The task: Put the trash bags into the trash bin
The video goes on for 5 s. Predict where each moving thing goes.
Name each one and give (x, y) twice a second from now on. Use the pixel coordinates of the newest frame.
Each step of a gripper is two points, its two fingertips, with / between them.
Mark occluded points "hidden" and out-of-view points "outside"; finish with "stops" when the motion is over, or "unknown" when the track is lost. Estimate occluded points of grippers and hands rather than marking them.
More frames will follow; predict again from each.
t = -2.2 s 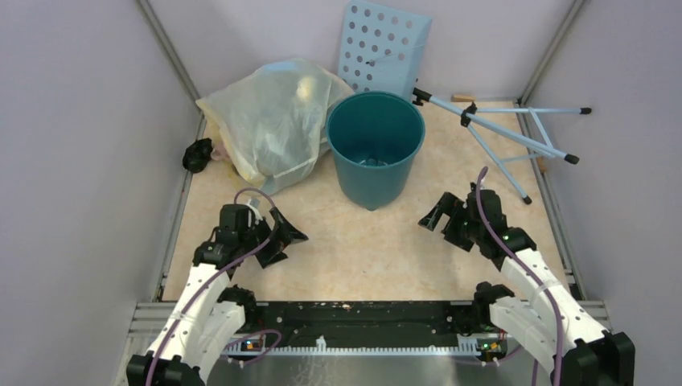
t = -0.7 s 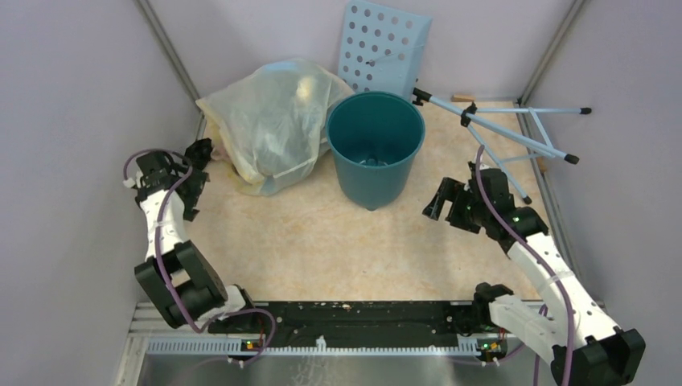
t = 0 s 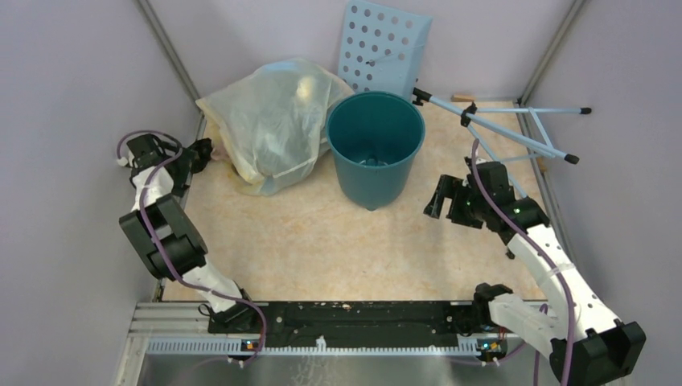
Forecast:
black trash bag: (197, 155) (197, 155) (198, 156) (202, 160) (224, 147) (265, 163) (305, 207) (345, 196) (356, 193) (353, 214) (356, 238)
robot's left gripper: (188, 185)/(196, 159) (197, 166)/(205, 144) (199, 159)/(201, 153) (202, 171)/(202, 171) (209, 147)/(209, 147) (268, 175)/(268, 175) (298, 217)/(298, 217) (346, 210)/(346, 210) (367, 175)/(367, 175) (346, 214)/(346, 214) (352, 244)/(352, 244)
robot's right gripper: (425, 210)/(453, 217) (426, 202)/(454, 208) (428, 199)/(456, 204) (425, 197)/(453, 202) (416, 193)/(441, 201) (408, 186)/(429, 196) (395, 199)/(414, 204) (397, 199)/(416, 204) (403, 204)/(424, 210) (386, 217)/(403, 219) (368, 232)/(378, 230)

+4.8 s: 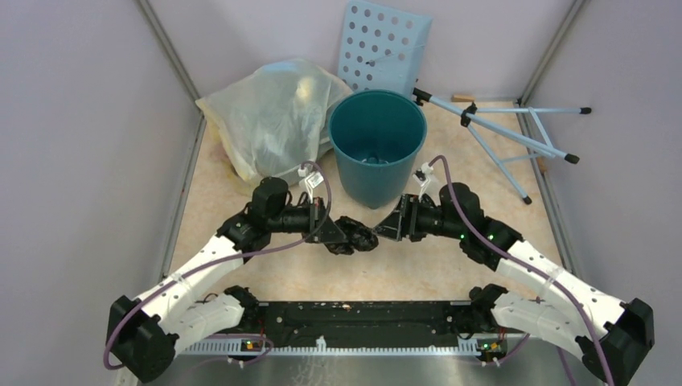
black trash bag: (353, 236) (361, 241) (365, 240) (366, 241) (364, 246) (361, 250) (359, 253) (358, 256) stops
robot's left gripper: (348, 238)/(348, 238) (358, 244)/(358, 244) (328, 255)/(329, 255) (294, 258)/(296, 257) (292, 243)/(318, 241) (312, 230)/(337, 235) (316, 239)/(338, 243) (317, 243)/(330, 245) (307, 261)/(331, 255) (316, 264)/(336, 251) (307, 271)/(327, 257)
robot's right gripper: (373, 229)/(385, 229) (369, 232)/(369, 232) (412, 219)/(413, 219) (436, 226)/(436, 226) (416, 227)/(417, 228) (411, 229)/(427, 232) (395, 240)/(420, 234) (371, 247)/(389, 235) (371, 248)/(372, 247) (360, 237)/(361, 236) (363, 237)/(364, 237)

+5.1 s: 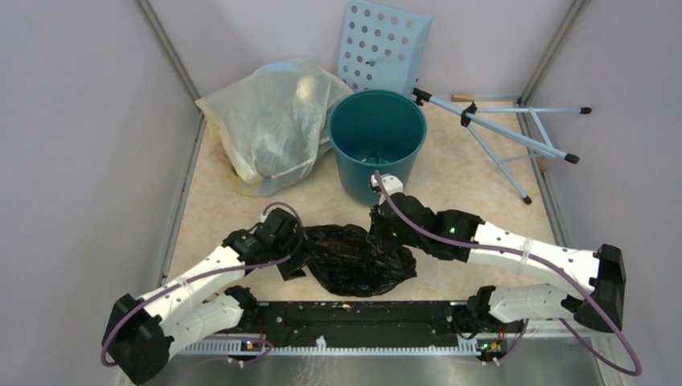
black trash bag: (358, 260) (366, 252) (379, 243) (371, 244) (370, 243) (370, 243) (369, 243) (368, 240) (361, 228) (351, 231) (347, 233)
robot's left gripper: (306, 273)/(323, 261) (298, 252)/(298, 252) (293, 235)/(293, 235) (297, 215)/(317, 218) (318, 208)/(332, 220) (327, 215)/(336, 228) (330, 225)/(330, 225) (324, 203)/(324, 203) (314, 179)/(314, 179) (313, 193)/(313, 193) (313, 199)/(313, 199)
robot's right gripper: (368, 237)/(368, 237) (424, 218)/(425, 218) (458, 222)/(460, 223) (414, 218)/(415, 218) (406, 218)/(407, 217) (404, 219)/(404, 219) (401, 221)/(408, 220) (403, 222)/(427, 221) (397, 208)/(424, 208) (395, 247)/(409, 252) (378, 242)/(390, 247)

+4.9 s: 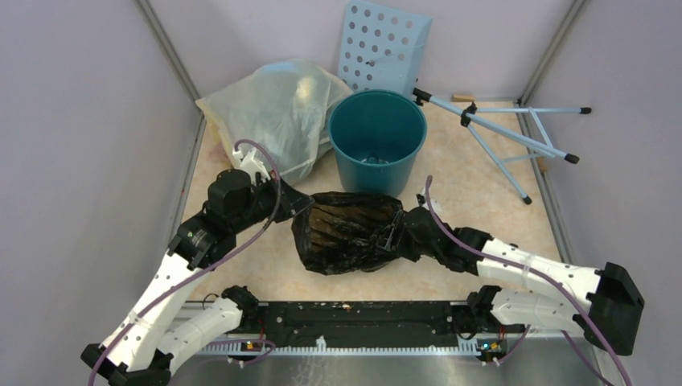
black trash bag: (347, 232) (345, 234) (353, 229) (362, 228) (370, 234) (343, 196) (338, 142) (361, 99) (341, 71) (363, 100) (374, 117)
robot's left gripper: (313, 199)/(313, 199) (313, 202)/(313, 202) (312, 199)/(312, 199) (303, 200)/(303, 200) (281, 196)/(281, 196) (273, 152)/(273, 152) (244, 56)/(244, 56) (310, 39)/(310, 39) (257, 12)/(257, 12) (291, 38)/(291, 38) (325, 65)/(325, 65)
robot's right gripper: (378, 242)/(390, 247) (371, 238)/(381, 243) (380, 225)/(381, 225) (420, 211)/(420, 212) (454, 258)/(454, 258) (421, 176)/(422, 176) (417, 79)/(417, 79) (432, 73)/(433, 73) (408, 52)/(408, 52) (440, 95)/(441, 95) (444, 117)/(445, 117)

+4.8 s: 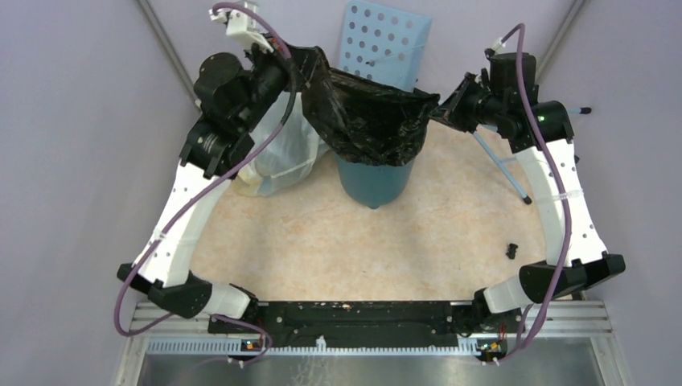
black trash bag: (369, 114) (387, 123) (385, 125) (376, 128) (375, 123) (380, 127) (372, 128) (362, 128) (360, 129) (365, 134) (355, 131)
robot's left gripper: (317, 49)/(317, 49) (330, 80)/(330, 80) (363, 89)/(363, 89) (394, 86)/(394, 86) (356, 60)/(356, 60) (305, 109)/(305, 109) (303, 130)/(303, 130) (305, 104)/(305, 104) (306, 105)/(306, 105) (311, 124)/(311, 124) (287, 114)/(287, 114)
robot's right gripper: (431, 115)/(432, 115) (475, 107)/(476, 108) (447, 110)/(448, 110) (390, 126)/(391, 127) (428, 109)/(428, 109) (454, 138)/(455, 138) (436, 135)/(460, 142) (362, 144)/(382, 126) (339, 150)/(352, 136) (366, 142)/(373, 136) (369, 145)/(371, 143)

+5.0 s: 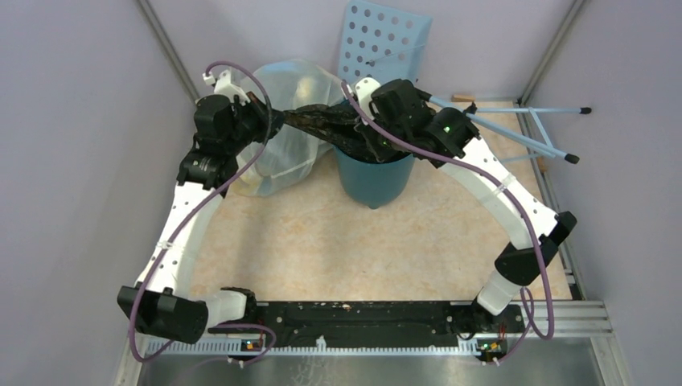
black trash bag: (354, 131) (347, 134) (342, 137) (342, 138) (342, 139) (350, 136) (364, 141) (376, 144) stops
robot's left gripper: (286, 114)/(286, 114) (282, 131)/(282, 131) (272, 140)/(272, 140) (270, 147)/(270, 147) (270, 147)/(270, 147) (277, 151)/(277, 151) (300, 148)/(300, 148) (319, 153)/(319, 153) (307, 155)/(316, 152) (284, 159)/(302, 150) (338, 192)/(352, 175)
robot's right gripper: (369, 147)/(370, 146) (371, 153)/(375, 151) (373, 150)/(391, 155) (388, 145)/(400, 153) (388, 146)/(396, 152) (401, 151)/(401, 151) (422, 182)/(423, 182) (424, 169)/(431, 173) (426, 132)/(443, 135) (412, 127)/(432, 131) (409, 128)/(428, 132)

